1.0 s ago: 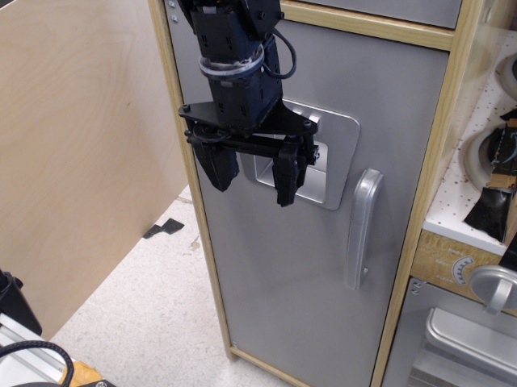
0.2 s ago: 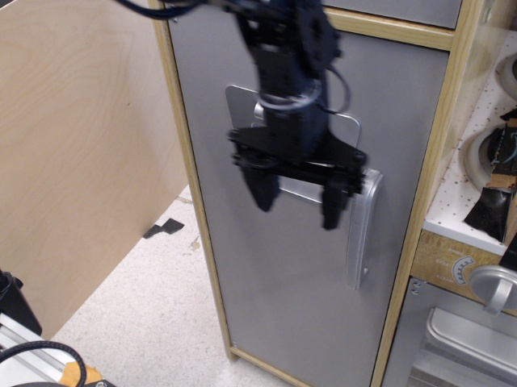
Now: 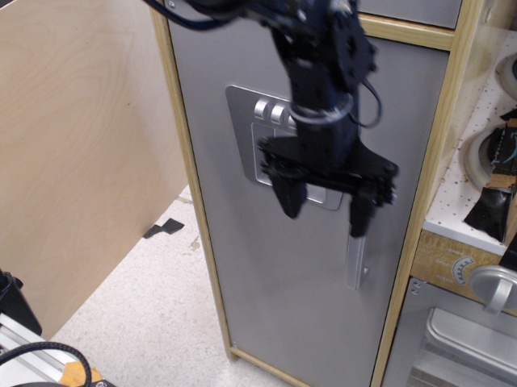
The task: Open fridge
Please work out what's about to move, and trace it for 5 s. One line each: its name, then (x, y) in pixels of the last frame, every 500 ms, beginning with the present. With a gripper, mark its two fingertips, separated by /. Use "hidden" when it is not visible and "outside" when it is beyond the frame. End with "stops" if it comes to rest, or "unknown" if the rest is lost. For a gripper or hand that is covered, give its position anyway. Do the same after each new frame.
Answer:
grey toy fridge door: (302, 195) (302, 195) (302, 195) (302, 195) (301, 196) (288, 210) (288, 210) (288, 210) (288, 210) (284, 212) (269, 219)
black robot gripper: (292, 218)/(357, 237) (335, 204)/(395, 224) (345, 210)/(402, 228) (344, 220)/(376, 232) (342, 226)/(368, 235) (314, 271)/(348, 280) (338, 321)/(405, 337) (401, 284)/(473, 314) (442, 232)/(509, 264) (400, 221)/(459, 254) (360, 224)/(418, 258)

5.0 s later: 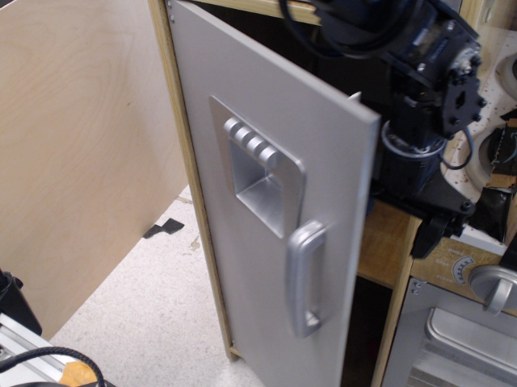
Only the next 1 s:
grey toy fridge door: (269, 219) (231, 229) (192, 239)
black robot gripper: (360, 224)/(418, 258) (290, 219)/(347, 249) (220, 214)/(275, 239)

